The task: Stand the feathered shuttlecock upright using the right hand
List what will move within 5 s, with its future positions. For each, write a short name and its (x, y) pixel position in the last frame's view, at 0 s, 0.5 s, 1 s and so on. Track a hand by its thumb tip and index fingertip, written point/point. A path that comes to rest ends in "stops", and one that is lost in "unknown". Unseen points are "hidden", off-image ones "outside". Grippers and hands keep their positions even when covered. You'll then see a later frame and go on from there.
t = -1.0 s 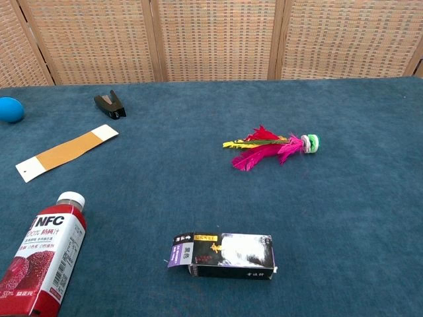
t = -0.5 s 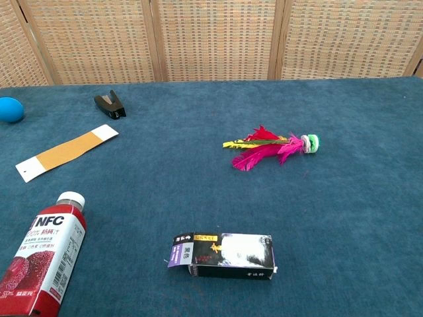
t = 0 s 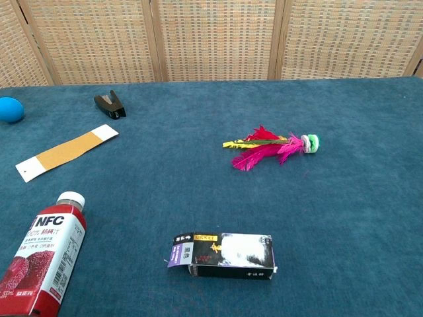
colorful feathered shuttlecock: (271, 147) (271, 147) (271, 147) (271, 147) (271, 147) (271, 147) (271, 147) (271, 147) (270, 146) (268, 142) (273, 112)
right robot hand: outside (392, 145)/(371, 96) (311, 153)/(299, 118) (261, 144)/(254, 117) (250, 151)/(244, 128) (248, 153)/(243, 132) (250, 150)/(249, 136) (249, 146)/(249, 137) (248, 143)/(249, 137) (247, 133)/(249, 128) (268, 93)/(272, 83)

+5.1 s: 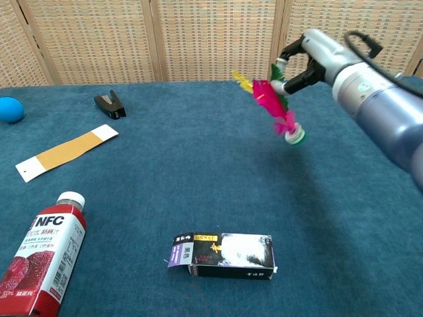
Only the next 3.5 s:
colorful feathered shuttlecock: (274, 104) (325, 89) (344, 95) (362, 104) (369, 108) (379, 109) (388, 111) (389, 111)
right robot hand: (273, 83)/(278, 72) (328, 65)/(334, 53) (353, 71)/(361, 62) (372, 81)/(381, 73) (382, 87)/(391, 80) (393, 89)/(404, 81) outside outside

